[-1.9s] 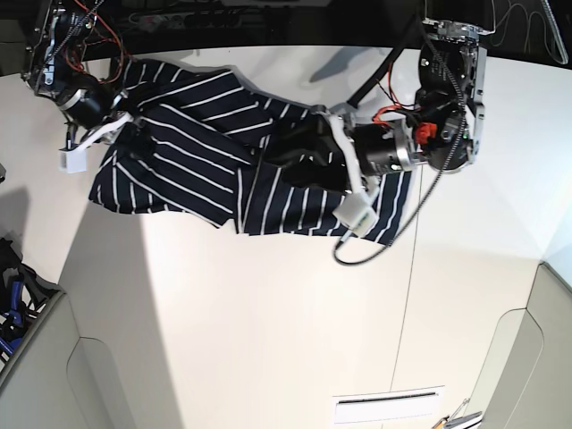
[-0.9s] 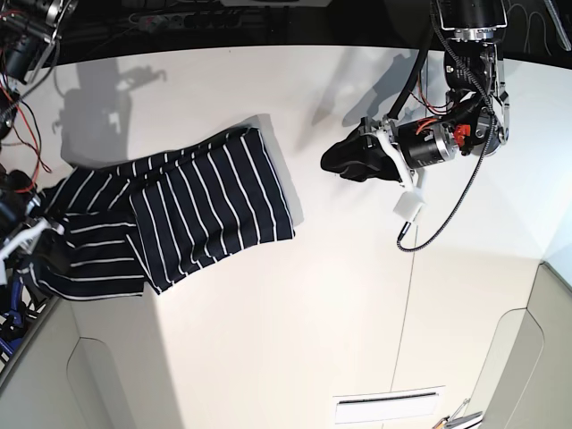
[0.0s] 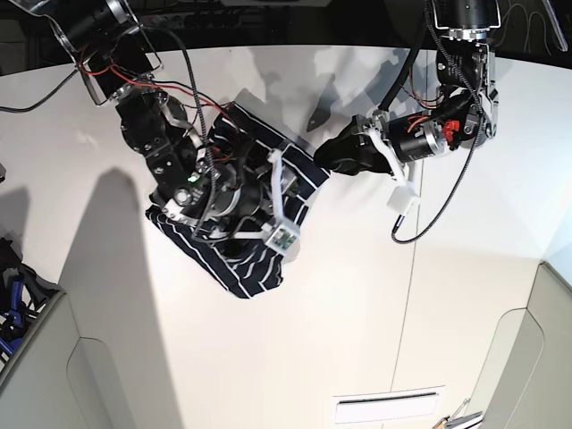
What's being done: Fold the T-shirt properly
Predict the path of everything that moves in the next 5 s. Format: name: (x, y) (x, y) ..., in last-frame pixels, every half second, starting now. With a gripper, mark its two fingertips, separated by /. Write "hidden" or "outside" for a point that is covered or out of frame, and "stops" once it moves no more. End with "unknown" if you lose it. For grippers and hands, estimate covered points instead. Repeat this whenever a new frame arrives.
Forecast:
navy T-shirt with white stripes: (237, 200) (257, 201) (258, 199) (262, 189) (267, 171) (267, 169) (268, 166) (278, 176) (294, 197) (309, 192) (310, 185)
robot's left gripper: (337, 169)/(319, 161) (375, 181)/(361, 176) (392, 182)/(378, 178) (393, 184)/(379, 180) (394, 186)/(379, 182) (365, 180)/(358, 171) (258, 104)/(251, 93) (262, 92)/(254, 82) (322, 147)/(312, 139) (363, 191)/(352, 184) (412, 219)/(401, 214)
robot's right gripper: (295, 194)/(275, 218) (321, 183)/(303, 210) (332, 195)/(312, 223) (297, 163)/(274, 186) (319, 91)/(299, 118) (235, 221)/(207, 236) (219, 260)/(219, 260) (246, 242)/(246, 242) (247, 223)/(247, 223) (268, 183)/(267, 183) (219, 216)/(219, 217)

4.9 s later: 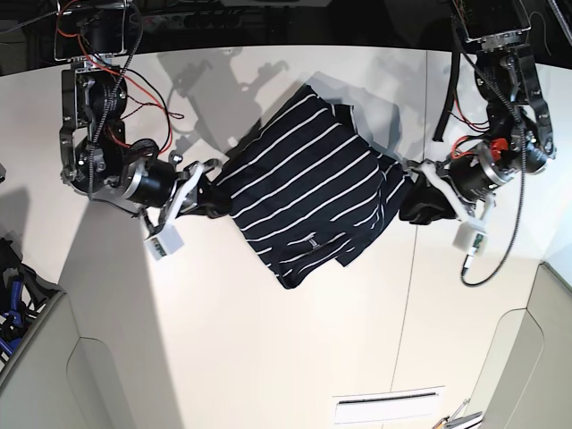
navy T-shirt with white stripes: (310, 185) (310, 185) (313, 185) (322, 183) (321, 183) (302, 191) stops
robot's left gripper: (409, 220)/(397, 215) (395, 180)/(385, 175) (403, 168)/(393, 164) (405, 173)/(395, 171) (388, 199)/(377, 196) (367, 221)/(356, 216) (381, 234)/(370, 229) (412, 228)/(400, 223) (455, 178)/(443, 173) (462, 76)/(451, 72) outside
robot's right gripper: (230, 211)/(230, 211) (214, 215)/(213, 215) (223, 209)/(222, 210) (258, 196)/(257, 197) (265, 177)/(264, 177) (249, 179)/(249, 179) (253, 187)/(253, 187) (210, 209)/(210, 209) (190, 167)/(189, 167) (173, 88)/(173, 88) (169, 18)/(169, 19)

